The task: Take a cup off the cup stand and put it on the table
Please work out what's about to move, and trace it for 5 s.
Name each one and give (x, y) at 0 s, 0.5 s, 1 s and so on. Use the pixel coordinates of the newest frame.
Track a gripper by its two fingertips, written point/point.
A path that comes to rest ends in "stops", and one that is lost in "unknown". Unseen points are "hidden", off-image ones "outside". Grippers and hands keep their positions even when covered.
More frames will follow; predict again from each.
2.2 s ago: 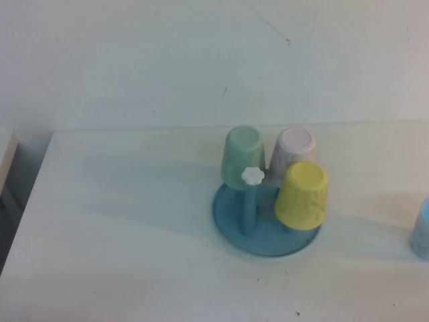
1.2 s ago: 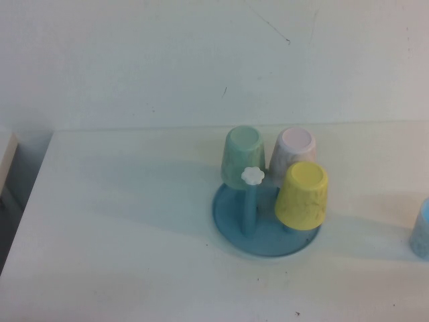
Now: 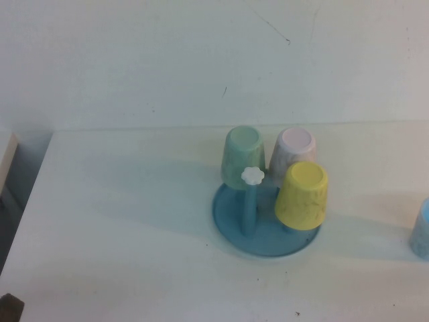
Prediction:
green cup: (243, 157) (243, 157) (243, 157) (243, 157) (243, 157) (243, 157) (243, 157) (241, 150) (236, 140) (244, 103) (257, 162)
robot's left gripper: (20, 304)/(20, 304) (48, 303)/(48, 303) (24, 218)/(24, 218) (131, 136)/(131, 136) (196, 135)/(200, 138) (223, 114)/(260, 135) (231, 130)/(266, 149) (233, 142)/(263, 157) (225, 121)/(255, 138) (232, 67)/(270, 81) (241, 130)/(282, 138)

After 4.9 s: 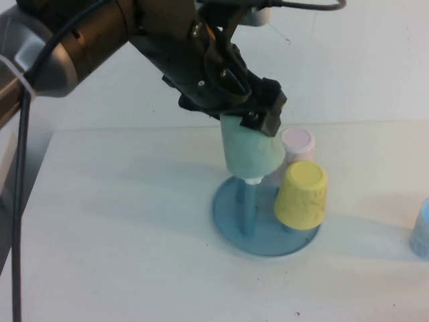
green cup: (251, 142) (284, 239) (287, 245) (290, 246) (289, 227) (289, 208) (287, 192) (282, 187) (279, 183) (278, 181) (277, 178)
robot's left gripper: (231, 117)/(271, 127) (256, 213)/(298, 212) (283, 205)/(313, 176) (266, 233)/(287, 199) (265, 200)/(281, 156) (266, 202)/(282, 156) (265, 201)/(281, 156) (259, 195)/(274, 151) (257, 194)/(273, 150) (256, 188)/(271, 144) (254, 180)/(272, 141)
robot's right gripper: outside outside outside outside (424, 306)/outside (422, 279)/outside (366, 251)/(369, 231) (340, 190)/(341, 182) (267, 190)/(267, 186) (261, 185)/(261, 185) (261, 184)/(261, 183)

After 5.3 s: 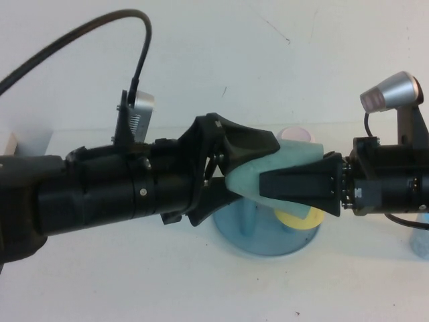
green cup: (277, 176) (320, 196) (389, 221) (418, 238) (408, 245) (399, 252) stops
robot's left gripper: (252, 182)/(274, 143) (202, 157)/(215, 117) (144, 137)/(145, 136) (144, 149)/(144, 149) (142, 170)/(142, 170) (136, 170)/(136, 170) (129, 167)/(130, 167) (52, 140)/(52, 140) outside outside outside
robot's right gripper: (261, 184)/(261, 183) (287, 192)/(288, 191) (414, 254)/(416, 251) (425, 282)/(426, 279) (404, 284)/(404, 281) (390, 285)/(393, 276) (383, 266)/(395, 245) (426, 235)/outside (417, 256)/(417, 255) (412, 243)/(412, 243) (407, 232)/(407, 232)

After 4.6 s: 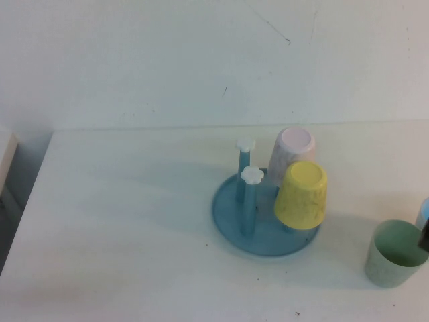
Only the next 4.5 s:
robot's left gripper: outside outside outside outside outside outside (15, 316)/(15, 316) outside outside outside
robot's right gripper: (415, 235)/(415, 235) (402, 238)/(402, 238) outside outside outside outside outside outside stops

